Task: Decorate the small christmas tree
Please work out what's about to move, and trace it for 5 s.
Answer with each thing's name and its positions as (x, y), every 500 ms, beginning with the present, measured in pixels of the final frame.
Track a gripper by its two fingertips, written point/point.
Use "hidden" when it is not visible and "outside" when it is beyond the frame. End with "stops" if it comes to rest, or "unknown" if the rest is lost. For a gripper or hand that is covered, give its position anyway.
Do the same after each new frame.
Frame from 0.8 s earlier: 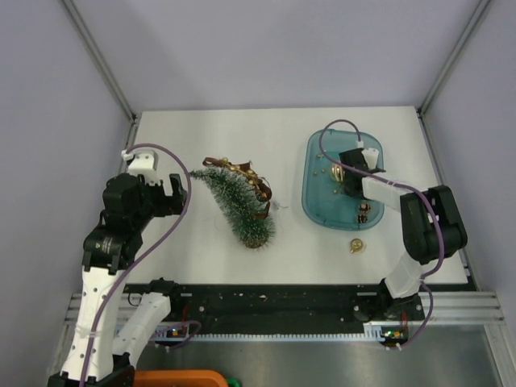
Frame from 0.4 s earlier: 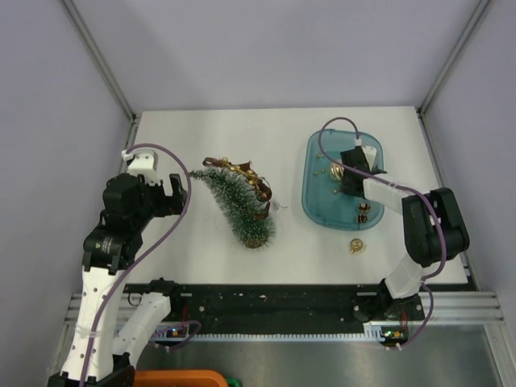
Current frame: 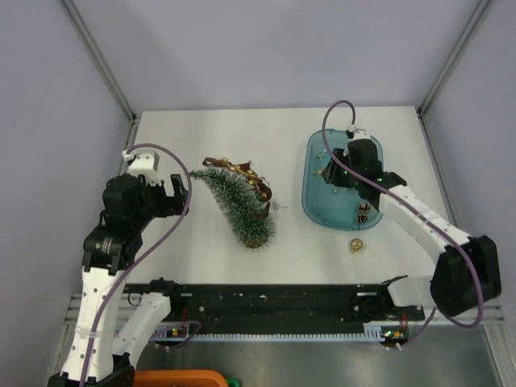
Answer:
shiny brown ball ornament: (327, 173) (303, 182) (275, 202) (259, 208) (257, 202) (255, 202) (255, 202) (255, 202) (255, 202) hidden hidden
robot's left gripper: (157, 193)/(188, 193) (170, 196)/(199, 198) (180, 198)/(207, 202) (190, 200)/(214, 204) (201, 202)/(218, 207) (211, 199)/(220, 202) (217, 202)/(218, 202) stops
robot's right gripper: (325, 174)/(334, 175) (298, 180)/(305, 178) (279, 196)/(287, 190) (259, 203)/(268, 196) (256, 199)/(265, 192) (249, 204)/(259, 198) (254, 202)/(264, 197) (260, 200)/(271, 196) (251, 200)/(262, 195) (248, 199)/(259, 194) (252, 202)/(263, 197)

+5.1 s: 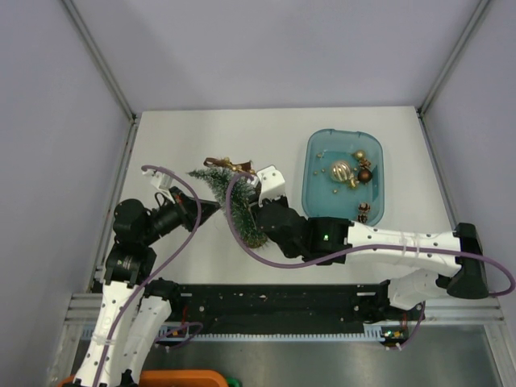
robot's left gripper: (219, 204)/(219, 204) (219, 204)/(219, 204) (219, 204)/(219, 204) (219, 203)/(219, 203) (219, 203)/(219, 203) (219, 202)/(219, 202) (219, 202)/(219, 202) (217, 202)/(218, 203) (196, 202)/(211, 208) (158, 206)/(182, 207) (140, 209)/(170, 207)
robot's right gripper: (254, 203)/(264, 198) (255, 206)/(266, 201) (255, 210)/(266, 205) (250, 205)/(261, 200) (253, 207)/(264, 203) (256, 210)/(267, 205) (253, 209)/(268, 203) (259, 203)/(279, 196) (274, 195)/(299, 188) (300, 174)/(335, 170) (307, 172)/(342, 169)

